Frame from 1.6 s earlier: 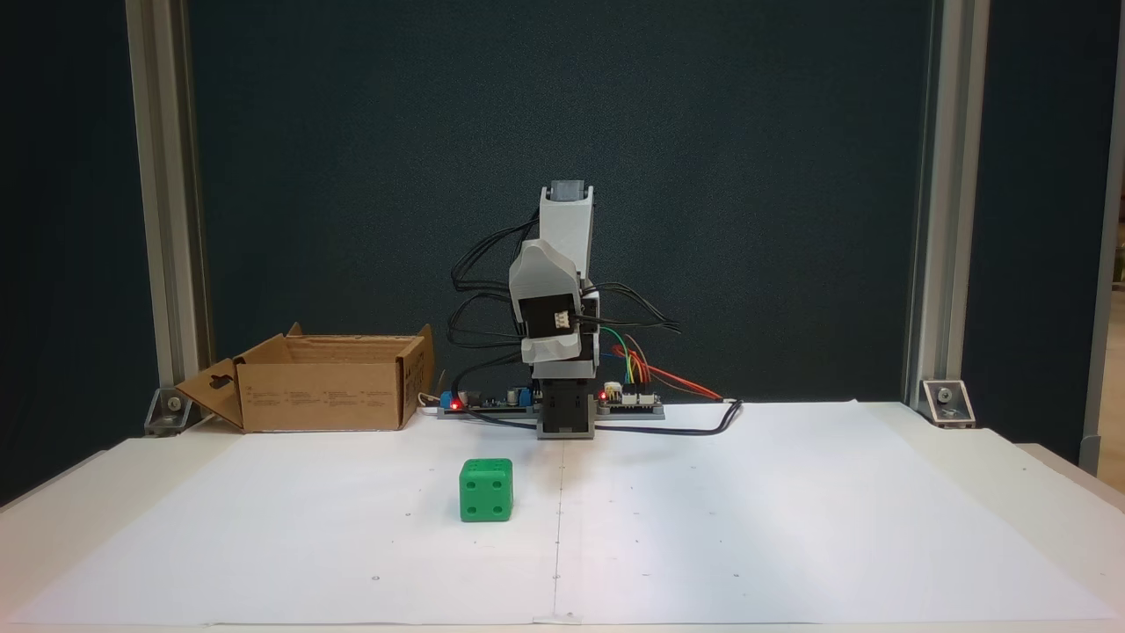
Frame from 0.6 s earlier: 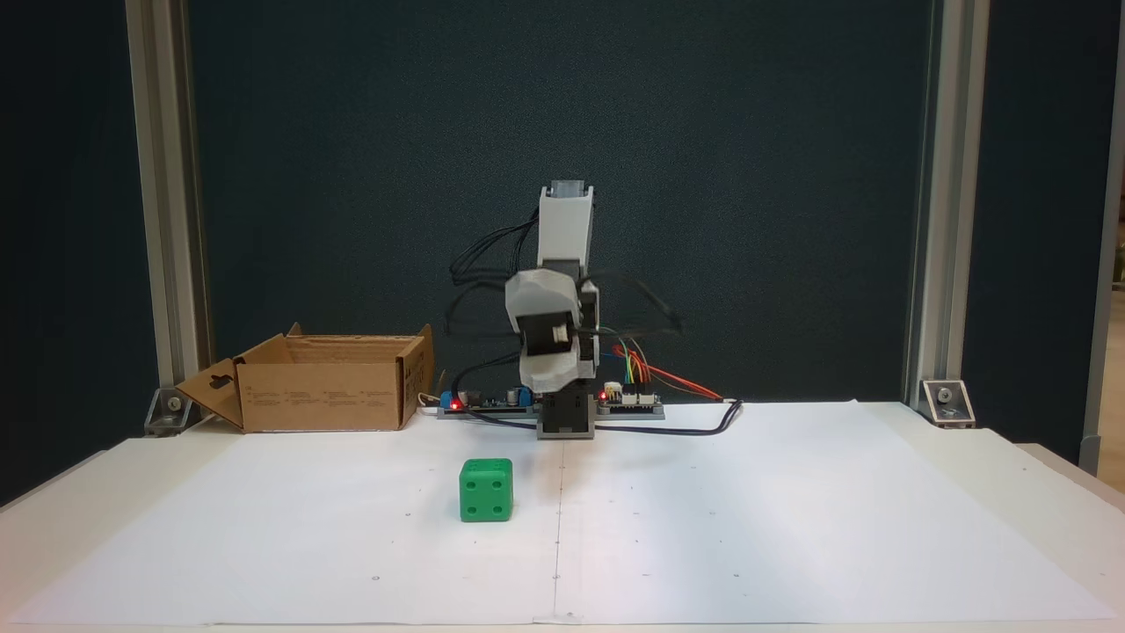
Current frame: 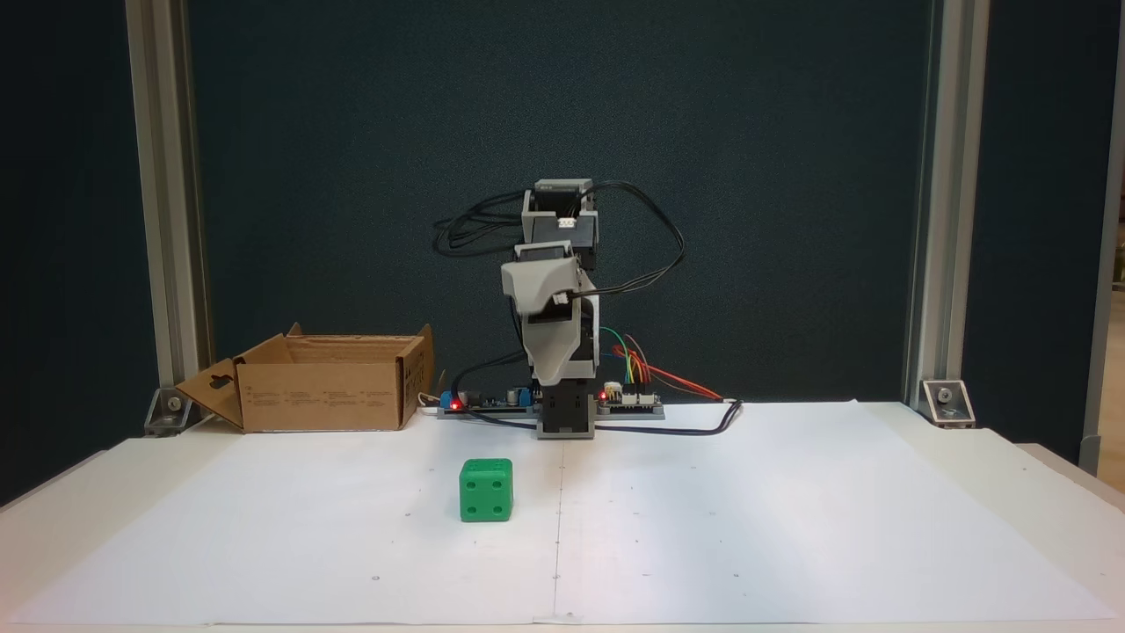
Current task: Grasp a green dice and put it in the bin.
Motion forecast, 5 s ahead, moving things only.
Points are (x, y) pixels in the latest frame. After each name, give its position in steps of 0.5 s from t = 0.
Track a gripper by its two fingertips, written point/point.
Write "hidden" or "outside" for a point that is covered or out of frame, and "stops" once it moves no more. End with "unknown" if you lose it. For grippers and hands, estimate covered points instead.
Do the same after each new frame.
gripper: (528, 326)/(550, 371) (504, 351)/(536, 354) (506, 389)/(522, 372) (501, 408)/(515, 390) (497, 422)/(512, 401) (494, 449)/(510, 423) (480, 473)/(500, 446) (485, 491)/(498, 461) (482, 507)/(496, 473) (479, 523)/(494, 488) (478, 535)/(493, 500)

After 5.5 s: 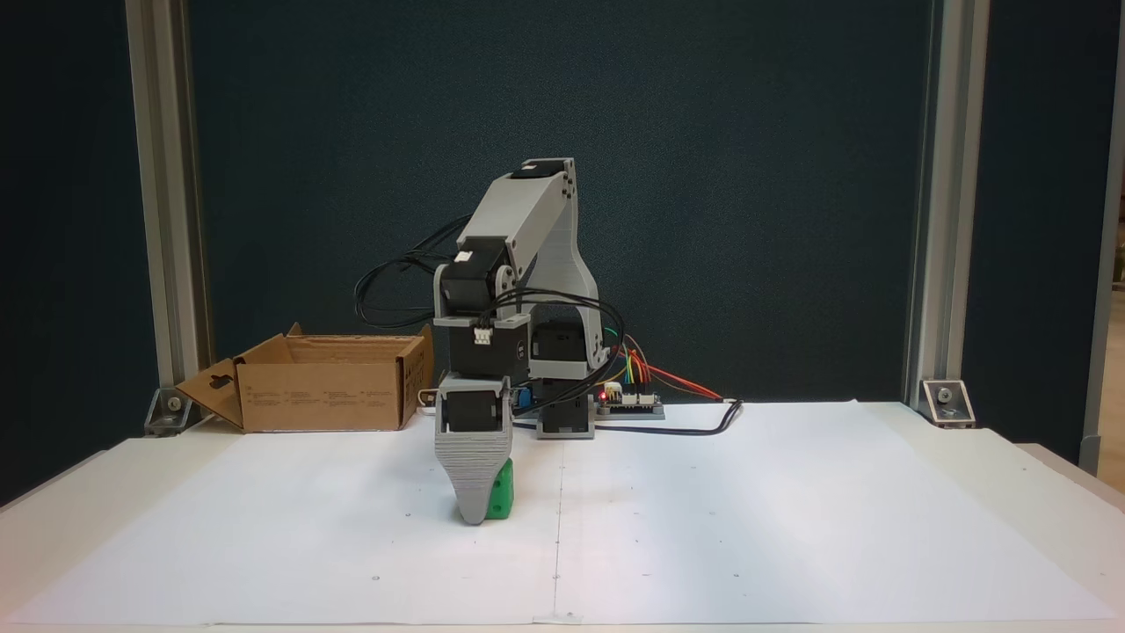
green dice: (487, 489) (482, 387) (417, 299) (333, 290) (316, 337) hidden hidden hidden hidden hidden hidden
gripper: (481, 528)/(489, 510) (471, 425)/(480, 418) (415, 339)/(438, 336) (294, 289)/(323, 300) (292, 344)/(320, 351) (267, 343)/(319, 356) (212, 226)/(272, 267) (358, 207)/(403, 262) (500, 323)/(516, 366) (544, 300)/(549, 365) (550, 267)/(553, 341)

